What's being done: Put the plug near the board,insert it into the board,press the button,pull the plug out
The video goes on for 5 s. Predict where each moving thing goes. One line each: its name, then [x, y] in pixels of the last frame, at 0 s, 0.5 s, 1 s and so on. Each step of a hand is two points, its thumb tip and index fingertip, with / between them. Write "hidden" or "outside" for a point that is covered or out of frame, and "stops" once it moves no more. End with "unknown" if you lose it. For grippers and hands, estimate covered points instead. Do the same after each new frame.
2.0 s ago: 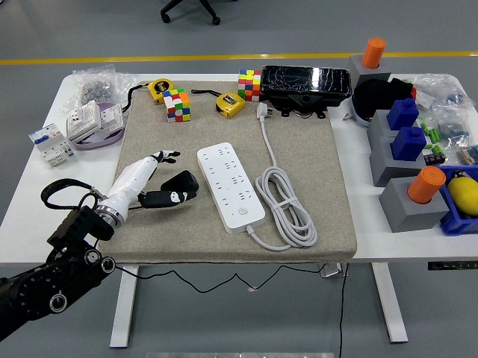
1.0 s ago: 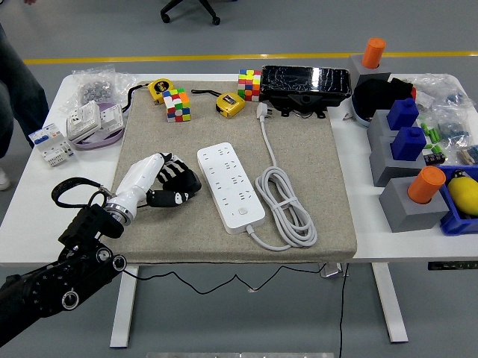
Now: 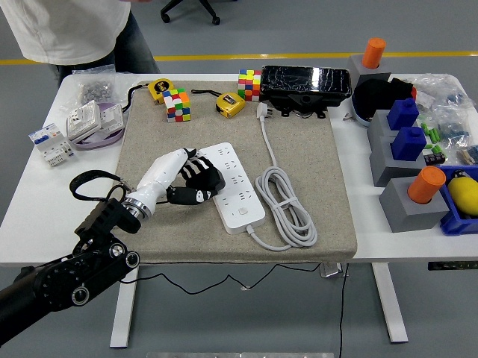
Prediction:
left robot hand: [216, 192]/[211, 166] [216, 195]/[211, 168] [212, 195]/[209, 168] [213, 197]/[208, 169] [219, 197]/[211, 160] [221, 192]/[213, 150] [208, 202]/[204, 161] [214, 209]/[206, 179] [225, 207]/[219, 176] [235, 201]/[229, 173] [239, 198]/[232, 172]
human hand on the left: outside [191, 34]/[194, 51] [228, 85]/[228, 108] [243, 132]/[242, 158] [246, 129]/[245, 157] [245, 130]/[244, 157] [240, 131]/[239, 159] stops

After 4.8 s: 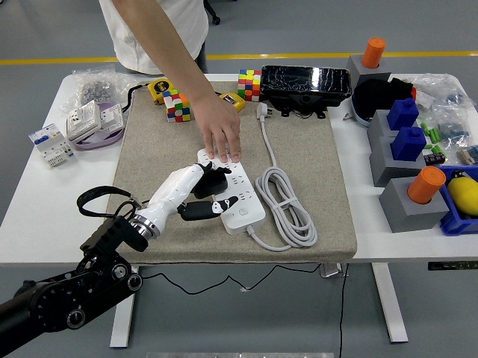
left robot hand: [238, 198]/[231, 172] [241, 198]/[235, 172] [259, 201]/[256, 175] [246, 235]/[247, 207] [244, 238]/[247, 208] [243, 241]/[247, 209] [241, 241]/[245, 208] [246, 207]/[245, 181] [253, 193]/[250, 173] [243, 230]/[245, 204] [240, 238]/[243, 206]

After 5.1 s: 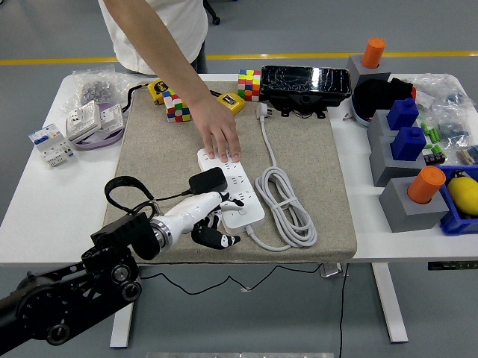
black power adapter plug: [208, 182] [208, 183] [206, 183] [206, 183] [206, 183] [206, 183] [206, 183] [208, 178] [190, 172] [173, 180] [170, 184]
left robot hand: [240, 238]/[243, 205] [238, 244]/[242, 209] [234, 247]/[240, 211] [255, 217]/[255, 189] [240, 177]/[236, 154] [229, 190]/[219, 150] [220, 201]/[213, 163] [217, 192]/[213, 163] [197, 185]/[193, 157] [182, 192]/[176, 165] [179, 165]/[160, 129]
human hand on the left: [235, 132]/[240, 159] [235, 132]/[240, 159] [233, 132]/[238, 159] [235, 132]/[240, 159] [235, 132]/[240, 158] [235, 132]/[240, 158] [235, 132]/[240, 158] [235, 132]/[240, 158] [235, 132]/[240, 158] [207, 66]/[205, 87] [81, 12]/[79, 20]

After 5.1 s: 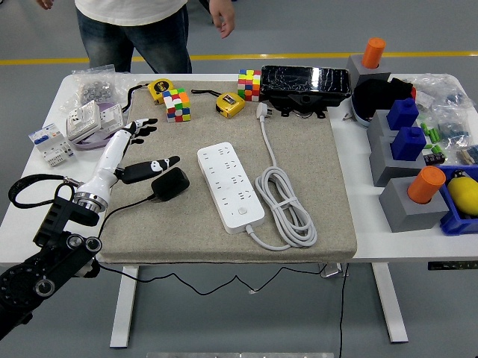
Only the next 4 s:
left robot hand: [179, 158]/[157, 120] [140, 128]/[124, 110] [131, 122]/[117, 107] [135, 121]/[121, 107] [132, 114]/[118, 100] [133, 110]/[119, 96] [134, 109]/[119, 95] [127, 102]/[112, 88] [123, 95]/[109, 81]
right robot hand: outside [471, 357]/[472, 351] [471, 357]/[472, 346] [471, 357]/[473, 343] [473, 357]/[476, 339] [473, 357]/[475, 336] [471, 357]/[474, 340] [469, 357]/[472, 336] [468, 357]/[470, 336]
human hand on the right: [217, 26]/[223, 37] [74, 33]/[81, 31] outside outside outside outside outside outside outside

